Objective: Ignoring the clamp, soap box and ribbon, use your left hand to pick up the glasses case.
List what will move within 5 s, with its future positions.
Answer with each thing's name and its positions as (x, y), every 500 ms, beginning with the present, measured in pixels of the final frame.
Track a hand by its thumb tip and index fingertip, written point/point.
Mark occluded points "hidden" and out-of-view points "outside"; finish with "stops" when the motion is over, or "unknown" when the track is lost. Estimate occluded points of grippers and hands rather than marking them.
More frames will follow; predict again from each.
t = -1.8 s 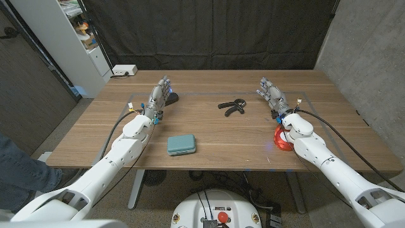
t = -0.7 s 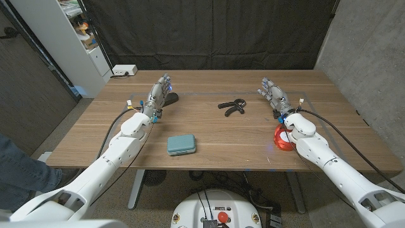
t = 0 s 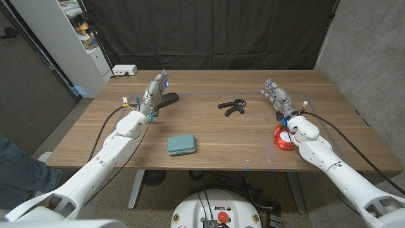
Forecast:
left robot hand: (164, 70)/(166, 73) (163, 69)/(164, 72) (161, 68)/(161, 70) (157, 66)/(156, 67) (153, 65)/(151, 65) (152, 64)/(148, 62) (151, 62)/(145, 59) (150, 61)/(142, 56) (150, 62)/(141, 55) (149, 63)/(139, 54) (148, 64)/(138, 54)

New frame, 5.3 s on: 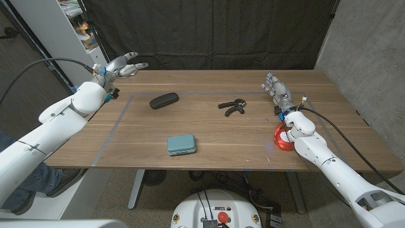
left robot hand: (147, 65)/(137, 54) (149, 67)/(139, 55) (150, 69)/(140, 55) (150, 70)/(140, 57) (151, 71)/(140, 59) (152, 72)/(141, 61) (156, 74)/(145, 62) (160, 76)/(149, 65) (161, 79)/(151, 67) stops

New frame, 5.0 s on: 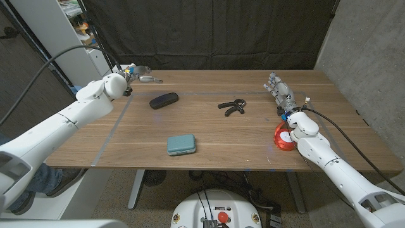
left robot hand: (162, 81)/(151, 70) (163, 83)/(152, 72) (164, 85)/(153, 74) (167, 87)/(156, 77) (169, 89)/(158, 79) (171, 91)/(161, 81) (173, 93)/(164, 83) (175, 95)/(165, 85) (176, 96)/(166, 87) (177, 98)/(166, 89) (176, 100)/(167, 91)

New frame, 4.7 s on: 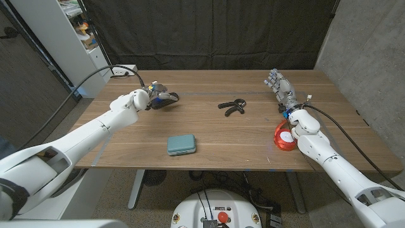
black glasses case: (164, 101) (164, 101) (164, 101) (165, 102) (165, 102) (164, 102) (163, 101) (161, 98) (159, 94) (158, 90) (157, 86)
left robot hand: (177, 99)/(167, 90) (176, 100)/(167, 92) (175, 102)/(167, 93) (174, 103)/(167, 94) (173, 104)/(167, 96) (172, 104)/(166, 96) (170, 104)/(165, 95) (168, 101)/(163, 92) (167, 98)/(162, 88) (166, 93)/(161, 83) (164, 90)/(159, 80)

